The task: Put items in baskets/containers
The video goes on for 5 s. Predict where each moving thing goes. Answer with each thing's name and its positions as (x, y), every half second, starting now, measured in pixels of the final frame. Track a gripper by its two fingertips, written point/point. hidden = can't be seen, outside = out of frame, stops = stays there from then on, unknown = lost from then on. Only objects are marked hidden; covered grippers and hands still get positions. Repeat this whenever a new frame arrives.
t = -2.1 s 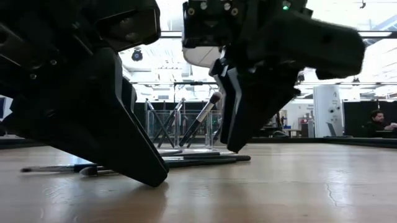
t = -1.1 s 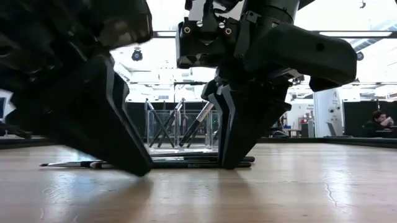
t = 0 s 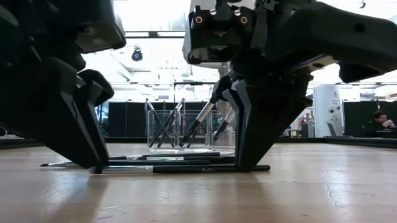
black makeup brush with pale bristles: (180, 169) (165, 169) (143, 164) (138, 160) (123, 139) (112, 74) (103, 23) (98, 39) (128, 54) (135, 72) (142, 90)
robot's left gripper: (102, 156)/(95, 158) (100, 167)/(92, 169) (79, 183)/(73, 186) (72, 186)/(70, 187) (82, 169)/(81, 170) (110, 67)/(109, 67) (67, 33)/(67, 32) (49, 50)/(47, 50) (112, 45)/(111, 46) (131, 53)/(130, 54) (136, 63)/(135, 64)
robot's right gripper: (251, 176)/(251, 176) (240, 176)/(240, 175) (207, 165)/(207, 164) (204, 160)/(204, 160) (197, 112)/(196, 114) (243, 16)/(248, 25) (261, 22)/(272, 39) (199, 8)/(209, 21) (228, 31)/(235, 38) (239, 47)/(244, 51) (242, 48)/(246, 52)

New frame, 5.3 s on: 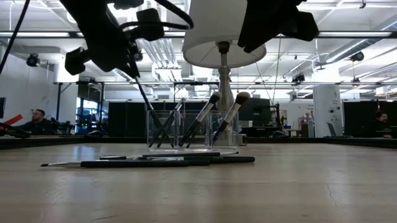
black makeup brush with pale bristles: (146, 100) (151, 111) (153, 115) stops
robot's left gripper: (136, 74)/(135, 74) (139, 83)/(136, 84) (139, 85)/(134, 88) (145, 69)/(134, 76) (121, 33)/(110, 41) (77, 37)/(72, 29) (98, 62)/(89, 54) (82, 72)/(82, 72) (73, 116)/(73, 116) (87, 101)/(87, 101) (106, 98)/(106, 98)
robot's right gripper: (242, 48)/(246, 52) (242, 48)/(246, 52) (240, 47)/(246, 53) (252, 56)/(261, 63) (268, 60)/(268, 71) (210, 116)/(211, 118) (229, 127)/(230, 129) (231, 127)/(231, 128) (229, 122)/(229, 124) (214, 117)/(216, 120) (199, 121)/(201, 124)

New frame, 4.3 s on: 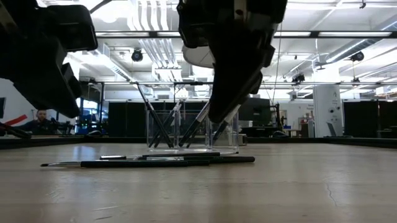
black makeup brush with long silver ferrule: (196, 159) (196, 159) (196, 159) (196, 159) (196, 159) (196, 159) (200, 157) (207, 150) (208, 145) stops
robot's left gripper: (74, 112)/(74, 112) (101, 99)/(101, 99) (106, 98)/(106, 98) (124, 98)/(124, 98) (124, 142)/(124, 142) (150, 141)/(150, 141) (144, 152)/(144, 152) (155, 164)/(155, 164) (150, 169)/(150, 169) stops
robot's right gripper: (214, 118)/(216, 120) (213, 130)/(215, 132) (197, 120)/(199, 122) (192, 98)/(195, 101) (222, 114)/(224, 116) (230, 123)/(232, 124) (229, 123)/(232, 125) (234, 126)/(237, 128) (266, 127)/(259, 127) (244, 124)/(236, 124) (220, 146)/(213, 143)

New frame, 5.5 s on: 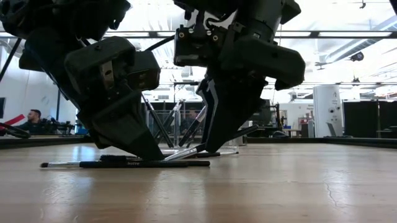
black makeup brush with long silver ferrule: (207, 146) (207, 113) (206, 81) (217, 66) (235, 64) (246, 66) (232, 86) (217, 105) (218, 102) (214, 110) (208, 118)
robot's left gripper: (149, 171)/(149, 171) (152, 165)/(152, 165) (137, 54)/(137, 54) outside (116, 38)/(116, 38) (122, 90)/(122, 90) (116, 107)/(116, 107) (112, 110)/(112, 110) (109, 111)/(109, 111) (108, 112)/(108, 112) (106, 115)/(106, 115)
robot's right gripper: (210, 151)/(206, 148) (208, 153)/(207, 152) (193, 126)/(194, 126) (231, 35)/(234, 36) (266, 46)/(267, 48) (238, 62)/(239, 63) (218, 80)/(219, 81) (213, 93)/(215, 94) (215, 85)/(217, 86) (218, 92)/(222, 94) (210, 91)/(216, 93)

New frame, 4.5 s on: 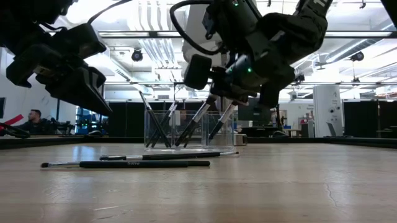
black makeup brush with long silver ferrule: (214, 110) (208, 118) (204, 123) stops
thin fine-tipped makeup brush: (190, 155) (190, 155) (190, 155) (190, 155) (190, 155) (190, 153) (194, 142) (197, 130) hidden hidden hidden
robot's left gripper: (108, 112)/(108, 112) (106, 115)/(106, 115) (95, 117)/(95, 117) (97, 117)/(97, 117) (98, 117)/(98, 117) (101, 116)/(101, 116) (101, 116)/(101, 116) (101, 116)/(101, 116) (112, 95)/(112, 95) (127, 58)/(122, 61) (132, 52)/(119, 60)
robot's right gripper: (218, 92)/(222, 94) (210, 91)/(216, 93) (195, 56)/(203, 60) (223, 104)/(223, 104) (219, 143)/(215, 140) (221, 155)/(217, 152) (230, 164)/(229, 164) (239, 145)/(239, 145) (237, 94)/(237, 95) (180, 39)/(180, 40) (159, 18)/(159, 18)

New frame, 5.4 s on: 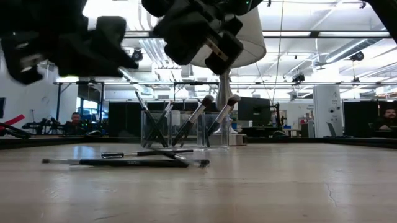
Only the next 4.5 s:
thin fine-tipped makeup brush: (170, 155) (190, 157) (209, 158) (213, 159) (213, 155) (197, 141) (181, 127) (175, 117) (174, 116) (177, 113)
black makeup brush with small dark tip: (115, 162) (115, 164) (116, 164) (116, 164) (116, 165) (117, 167) (118, 168) (123, 168) stops
robot's left gripper: (135, 66)/(122, 73) (132, 109)/(114, 120) (138, 119)/(119, 130) (130, 125)/(112, 135) (118, 118)/(105, 126) (106, 103)/(89, 108) (111, 102)/(92, 109) (130, 104)/(111, 115) (147, 115)/(132, 125) (140, 121)/(136, 124)
robot's right gripper: (154, 27)/(155, 27) (233, 91)/(239, 96) (206, 164)/(218, 168) (202, 164)/(215, 167) (227, 192)/(233, 191) (206, 163)/(206, 163) (171, 124)/(171, 124) (162, 113)/(163, 113) stops

